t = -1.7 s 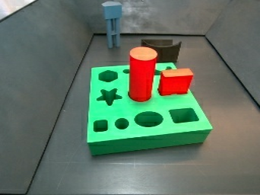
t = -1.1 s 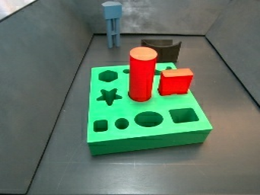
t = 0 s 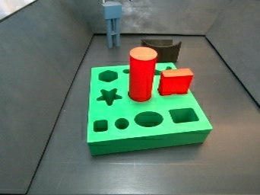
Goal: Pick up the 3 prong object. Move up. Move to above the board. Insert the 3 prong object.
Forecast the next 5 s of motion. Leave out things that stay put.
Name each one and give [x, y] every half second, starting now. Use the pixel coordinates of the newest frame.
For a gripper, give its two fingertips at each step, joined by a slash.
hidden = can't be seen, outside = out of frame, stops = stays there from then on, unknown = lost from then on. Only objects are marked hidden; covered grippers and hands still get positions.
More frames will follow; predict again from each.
blue three-prong object: [113, 23] [113, 23] [113, 23] [114, 22] [114, 19] [114, 15] [115, 10] [118, 3] [118, 1] [119, 3] [122, 4]
gripper: [130, 1]/[106, 3] [127, 3]/[104, 5] [125, 12]/[103, 15] [119, 15]/[109, 17] [119, 13]/[109, 14] [119, 9]/[109, 11] outside outside outside outside outside

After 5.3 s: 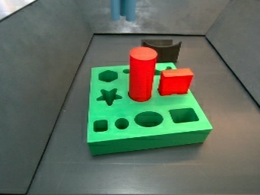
blue three-prong object: [123, 5] [127, 6] [131, 6] [136, 7] [138, 7] [136, 11] [136, 16] [136, 22] [138, 31] [137, 35] [136, 39]
gripper: outside outside outside outside outside outside outside [145, 12]/[133, 8] [146, 25]/[135, 20] [145, 29]/[134, 24] [143, 33]/[133, 28]

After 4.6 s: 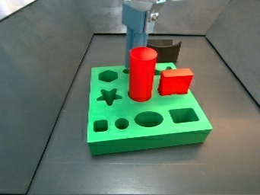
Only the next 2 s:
blue three-prong object: [137, 36] [136, 40] [135, 43] [135, 48] [135, 54]
gripper: [144, 30]/[134, 25] [143, 34]/[133, 28] [142, 39]/[132, 33] [143, 49]/[132, 44] [143, 54]/[131, 49]

